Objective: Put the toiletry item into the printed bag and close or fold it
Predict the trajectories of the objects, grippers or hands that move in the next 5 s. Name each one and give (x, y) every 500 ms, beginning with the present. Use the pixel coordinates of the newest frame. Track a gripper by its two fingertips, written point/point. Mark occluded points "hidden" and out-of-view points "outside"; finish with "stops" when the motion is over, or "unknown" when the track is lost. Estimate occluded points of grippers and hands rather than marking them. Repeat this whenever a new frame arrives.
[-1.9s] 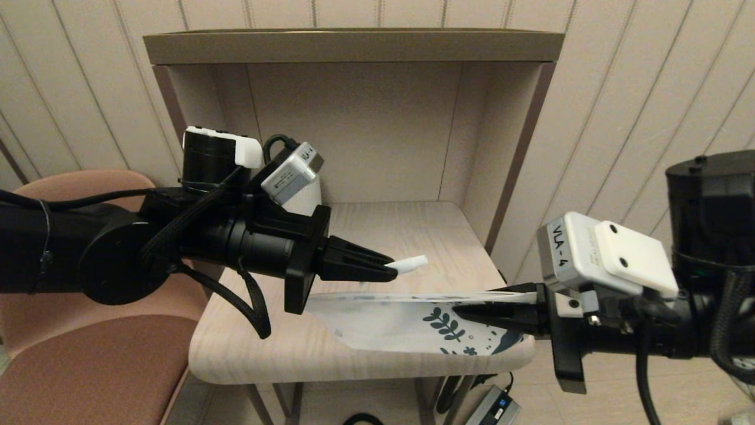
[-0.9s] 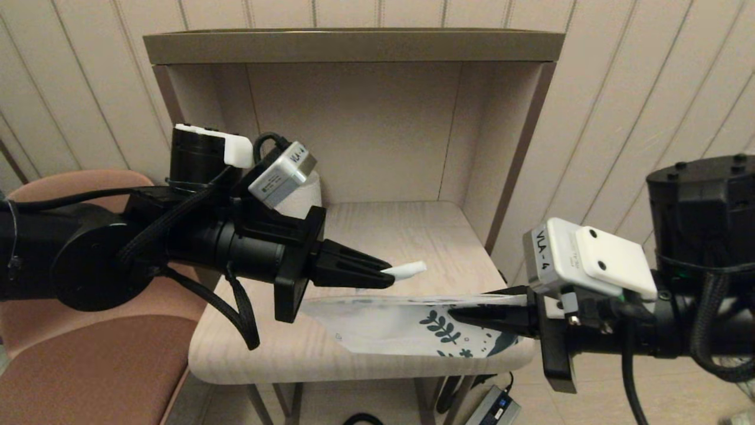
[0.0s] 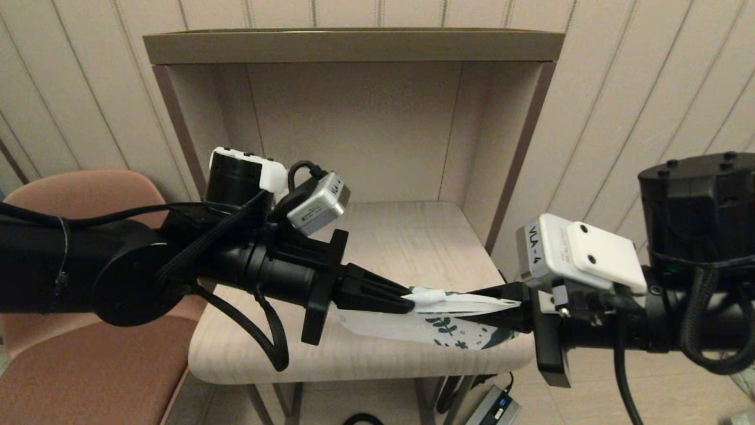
small white toothpaste tube: (412, 300) (408, 288) (396, 277) (387, 280) (384, 288) (388, 293) (391, 284) (394, 275) (391, 265) (357, 252) (349, 277)
white leaf-printed zip bag: (422, 318) (423, 321) (419, 323) (419, 319) (423, 316) (425, 315) (429, 318) (433, 321) (437, 320) (440, 298) (433, 293)
robot's left gripper: (418, 300)/(418, 302) (419, 297)/(419, 299) (391, 261)/(392, 263) (397, 265)/(397, 267) (390, 290)/(391, 292) (394, 294)/(394, 296) (397, 301)/(397, 303) (404, 301)/(404, 303) (395, 259)/(396, 260) (361, 252)/(361, 254) (354, 276)/(354, 278)
robot's right gripper: (446, 314)/(447, 310) (447, 317)/(448, 314) (447, 320)/(447, 317) (447, 315)/(447, 312) (453, 311)/(453, 308) (451, 310)/(451, 306) (451, 309)/(451, 305) (459, 319)/(459, 316) (470, 313)/(470, 310) (471, 293)/(471, 290) (466, 287)/(467, 284)

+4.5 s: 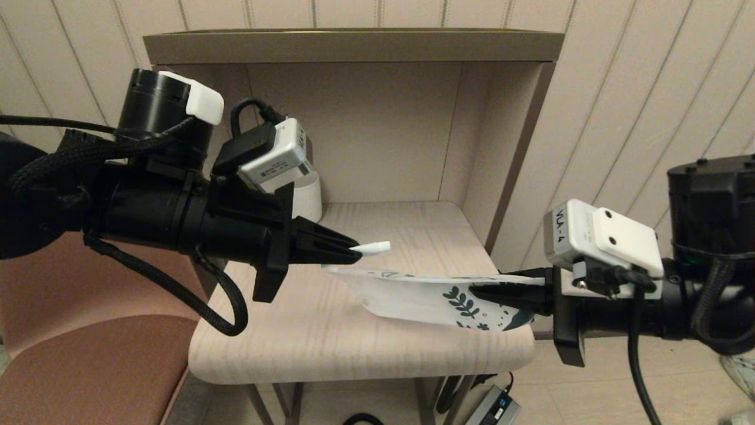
small white toothpaste tube: (357, 250) (350, 276) (357, 283) (362, 279) (364, 270) (359, 277) (365, 277) (385, 266) (389, 265) (393, 264) (387, 236)
white leaf-printed zip bag: (440, 299) (433, 293) (431, 294) (431, 296) (431, 299) (431, 300) (430, 301) (429, 301) (428, 304) stops
robot's left gripper: (362, 249)/(363, 251) (354, 275)/(354, 278) (362, 282)/(363, 284) (372, 278)/(372, 280) (369, 268)/(369, 270) (364, 276)/(364, 278) (368, 275)/(368, 277) (390, 264)/(391, 266) (397, 252)/(397, 254) (396, 266)/(397, 268) (390, 224)/(390, 226)
robot's right gripper: (471, 294)/(471, 291) (466, 287)/(467, 284) (464, 287)/(465, 284) (464, 290)/(464, 287) (464, 292)/(465, 289) (464, 293)/(465, 290) (463, 297)/(463, 294) (455, 303)/(456, 300) (454, 309)/(455, 306) stops

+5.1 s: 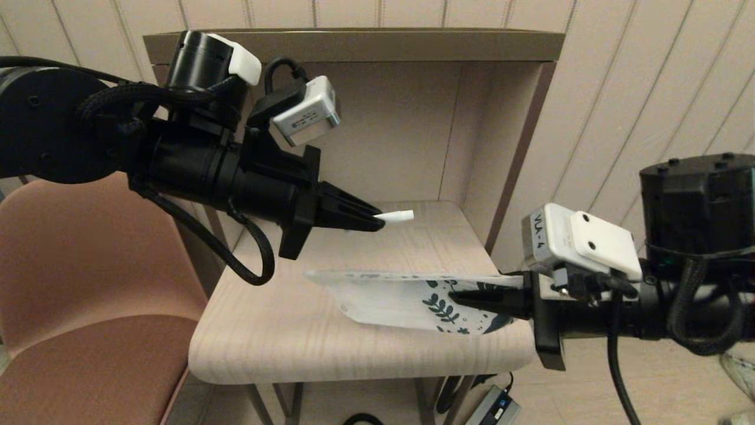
small white toothpaste tube: (381, 218) (369, 215) (367, 220) (365, 227) (366, 236) (371, 237) (375, 238) (380, 239) (381, 240) (380, 244) (379, 254)
white leaf-printed zip bag: (420, 301) (408, 248) (405, 255) (403, 257) (401, 256) (400, 260) (399, 264) (397, 268) (394, 275) (392, 277) (388, 282)
robot's left gripper: (385, 218)/(386, 220) (371, 214)/(372, 216) (371, 219)/(371, 221) (368, 228)/(369, 230) (370, 237)/(370, 239) (378, 237)/(378, 239) (382, 234)/(382, 235) (385, 238)/(385, 240) (387, 234)/(387, 236) (384, 244)/(384, 246) (382, 257)/(382, 259)
robot's right gripper: (450, 300)/(450, 296) (437, 246)/(437, 243) (435, 254)/(435, 251) (433, 255)/(433, 252) (431, 253)/(432, 250) (429, 261)/(429, 258) (426, 269)/(426, 266) (422, 270)/(422, 267) (420, 277)/(421, 274) (417, 280)/(418, 277) (413, 282)/(413, 278)

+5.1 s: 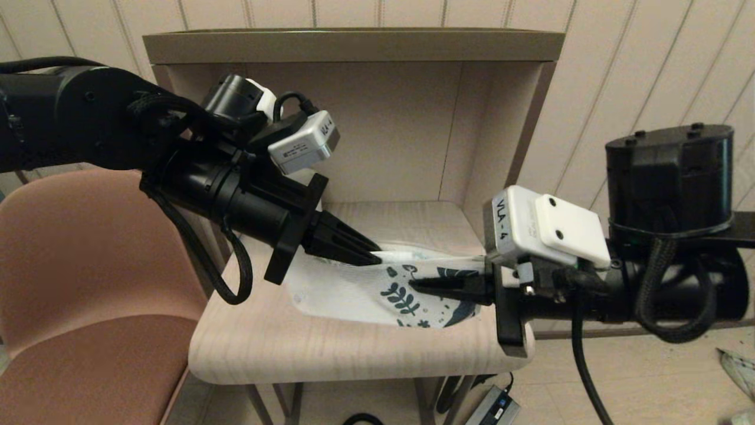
white leaf-printed zip bag: (387, 283) (386, 289) (387, 279) (393, 273) (401, 270) (406, 245) (404, 225) (401, 220) (400, 217) (404, 205) (402, 208)
robot's left gripper: (382, 256)/(382, 258) (384, 262)/(384, 264) (389, 241)/(382, 285) (349, 165)/(346, 217) (288, 178)/(277, 219) (262, 231)/(260, 236) (264, 234)/(264, 235) (290, 201)/(290, 202) (287, 187)/(287, 187) (281, 220)/(280, 221) (260, 163)/(266, 180)
robot's right gripper: (410, 288)/(410, 285) (411, 297)/(411, 293) (412, 290)/(412, 286) (420, 287)/(420, 283) (433, 274)/(433, 271) (440, 248)/(441, 245) (440, 227)/(440, 224) (431, 219)/(432, 217) (431, 223)/(432, 220) (437, 215)/(438, 212) (434, 221)/(435, 219)

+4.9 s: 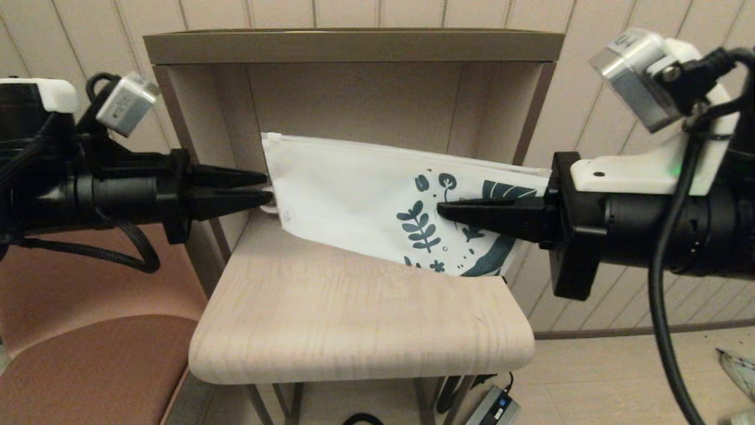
white leaf-printed zip bag: (403, 204) (390, 229) (381, 245) (378, 250) (385, 229) (374, 219) (348, 229) (340, 227) stops
robot's left gripper: (265, 175)/(269, 190) (255, 153)/(263, 184) (266, 162)/(269, 201) (241, 137)/(236, 176) (210, 131)/(189, 171) (247, 153)/(220, 195) (262, 160)/(233, 205) (282, 176)/(252, 228) (297, 167)/(276, 218) (296, 171)/(282, 210) (281, 163)/(266, 202)
robot's right gripper: (435, 214)/(437, 212) (421, 238)/(422, 236) (417, 247)/(417, 244) (415, 264)/(416, 261) (426, 237)/(427, 234) (419, 225)/(420, 222) (379, 239)/(380, 236) (365, 236)/(366, 233) (369, 236)/(370, 233) stops

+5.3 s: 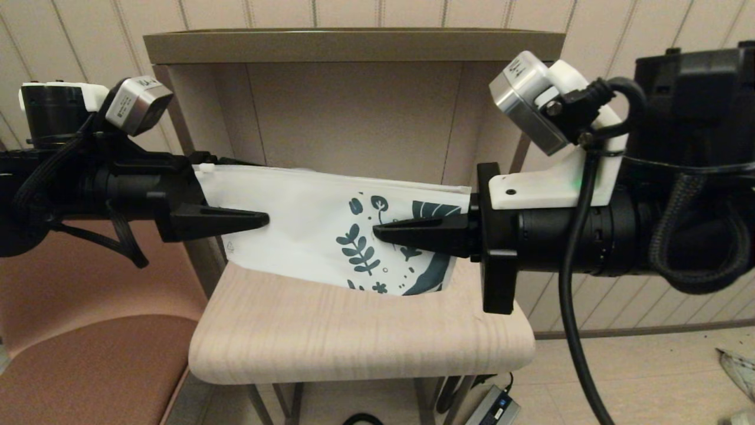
white leaf-printed zip bag: (337, 229) (348, 233) (343, 241) (332, 260) (335, 244) (337, 252) (342, 252) stops
robot's left gripper: (281, 170)/(266, 213) (278, 173)/(280, 215) (277, 191)/(271, 242) (284, 197)/(266, 250) (287, 203)/(269, 263) (286, 193)/(268, 251) (284, 192)/(269, 236) (278, 215)/(278, 216) (275, 225)/(274, 226) (272, 230)/(272, 232) (272, 233)/(272, 235)
robot's right gripper: (372, 236)/(373, 233) (373, 242)/(374, 239) (367, 251)/(368, 248) (359, 272)/(360, 269) (366, 254)/(367, 251) (371, 261)/(372, 257) (370, 262)/(371, 259) (370, 262)/(371, 258) (371, 261)/(372, 258) (374, 257)/(376, 254) (366, 273)/(387, 234)

